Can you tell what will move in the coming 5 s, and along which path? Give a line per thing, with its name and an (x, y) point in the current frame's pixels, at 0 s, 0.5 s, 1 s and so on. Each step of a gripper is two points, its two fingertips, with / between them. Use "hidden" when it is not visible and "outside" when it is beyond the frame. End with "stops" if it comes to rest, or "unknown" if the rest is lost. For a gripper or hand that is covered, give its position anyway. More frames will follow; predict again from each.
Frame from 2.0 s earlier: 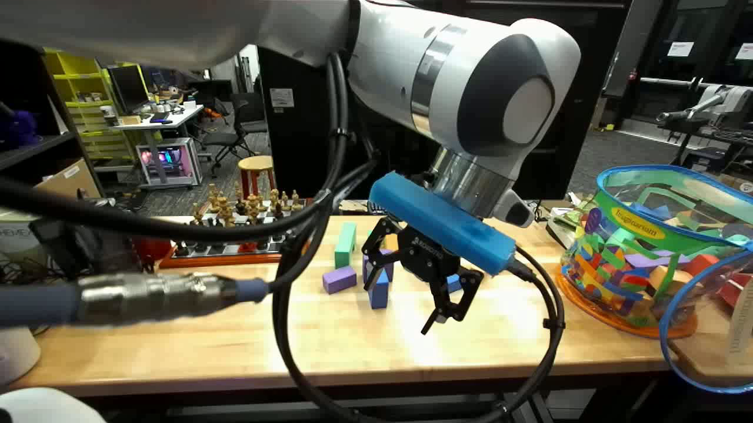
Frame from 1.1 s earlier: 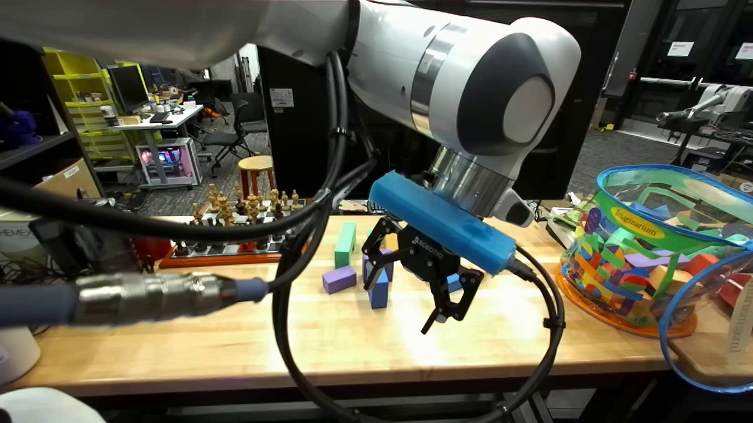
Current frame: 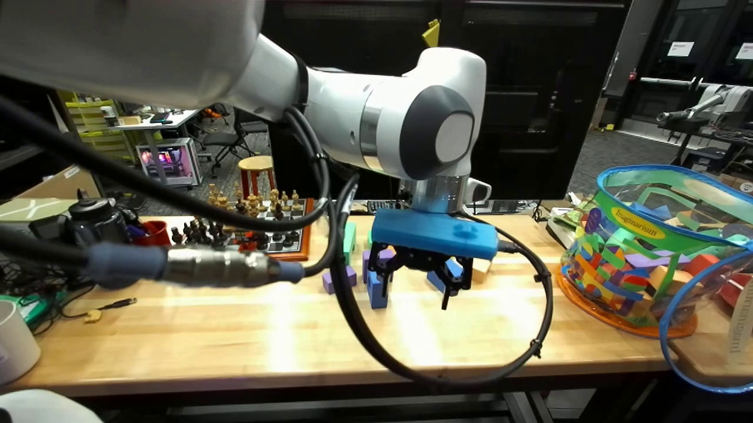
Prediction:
gripper: (442, 307)/(388, 296) (420, 273)/(373, 277) (411, 269)/(366, 274) (411, 269)/(366, 274) (387, 273)/(343, 268) (366, 260)/(331, 241) (384, 260)/(356, 237) (380, 269)/(351, 247) (370, 291)/(345, 265) (363, 301)/(335, 276) (365, 325)/(326, 309)

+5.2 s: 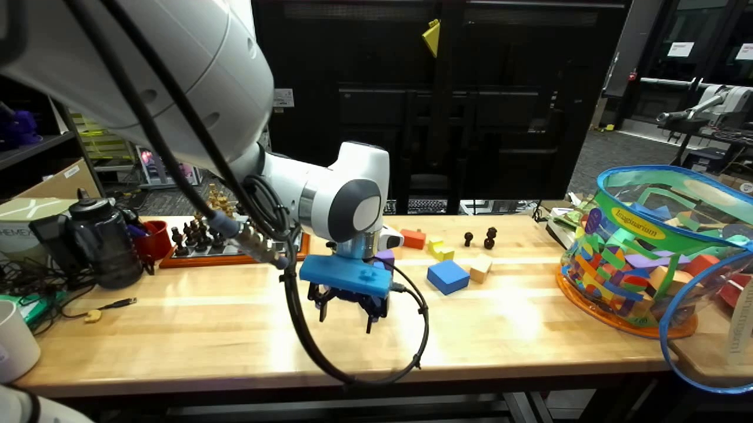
blue block with round hole: (378, 286) (378, 286) (378, 286) (378, 286) (378, 286) (378, 286) (379, 286) (380, 288) (381, 295) (383, 309) (383, 318)
gripper: (368, 330)/(325, 320) (380, 316)/(336, 320) (383, 295)/(343, 301) (394, 292)/(356, 299) (395, 280)/(358, 287) (395, 282)/(359, 288) (392, 286)/(365, 291) (389, 291)/(373, 293) (389, 299)/(373, 301) (393, 314)/(375, 316) (392, 337)/(367, 339)

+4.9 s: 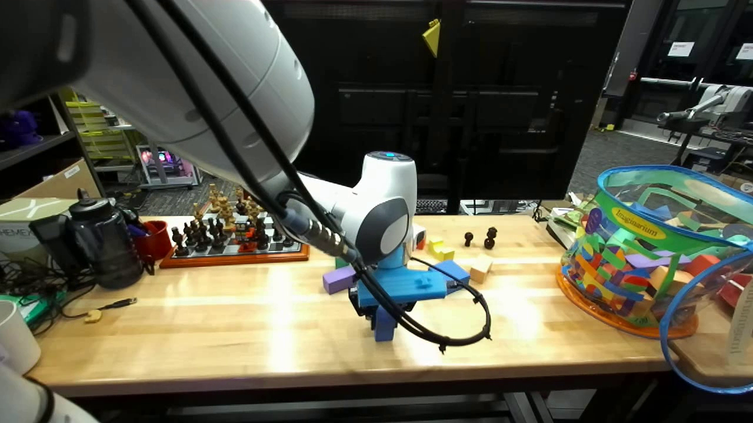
gripper: (394, 324)/(375, 326) (397, 346)/(356, 350) (393, 350)/(349, 355) (380, 326)/(336, 334) (374, 298)/(330, 308) (371, 285)/(328, 290) (361, 279)/(319, 278) (336, 282)/(298, 270) (334, 286)/(297, 272) (315, 294)/(284, 269) (311, 274)/(287, 245)

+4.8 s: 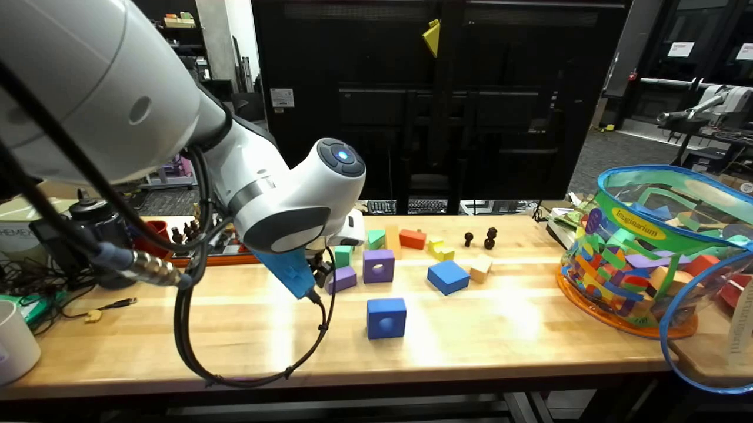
gripper: (309, 283)/(282, 255) (315, 268)/(296, 238) (329, 269)/(318, 239) (325, 261)/(315, 230) (324, 273)/(316, 243) (337, 269)/(330, 241) (346, 257)/(340, 234) (357, 255)/(352, 233) (371, 261)/(366, 240) (375, 268)/(370, 247) (376, 270)/(372, 249)

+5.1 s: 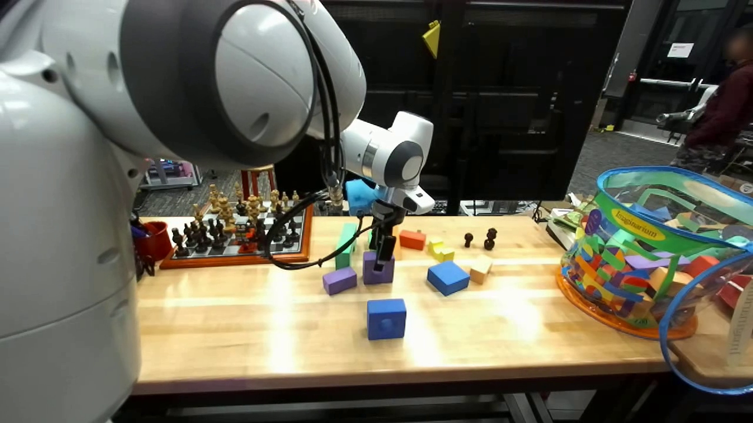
purple block with round hole: (379, 267) (379, 268) (380, 268) (369, 265) (356, 261) (356, 268) (362, 276) (370, 283) (379, 287) (385, 288) (388, 289)
gripper: (377, 270)/(372, 249) (377, 267)/(375, 257) (377, 265)/(375, 256) (368, 263)/(366, 255) (352, 256)/(350, 248) (352, 262)/(350, 253) (358, 274)/(357, 264) (367, 280)/(365, 269) (376, 284)/(373, 273) (382, 284)/(379, 273) (387, 282)/(383, 271)

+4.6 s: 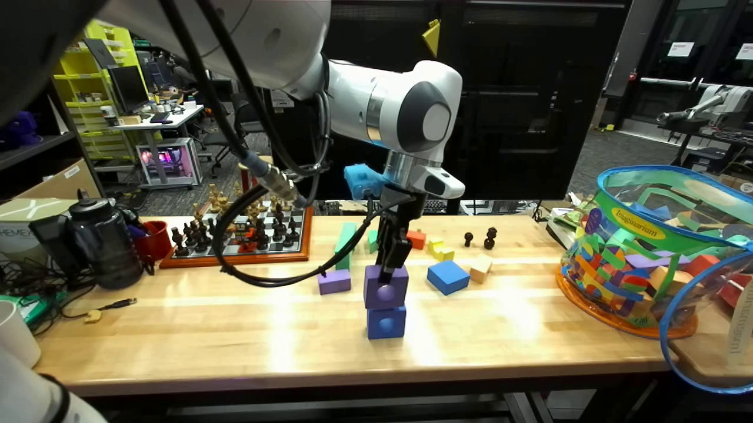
gripper: (383, 283)/(380, 273) (387, 282)/(383, 272) (390, 286)/(386, 276) (390, 287)/(386, 277) (394, 289)/(384, 270) (394, 282)/(382, 260) (378, 270)/(364, 250) (349, 273)/(334, 255) (335, 281)/(320, 262) (339, 290)/(324, 271) (343, 289)/(330, 269)

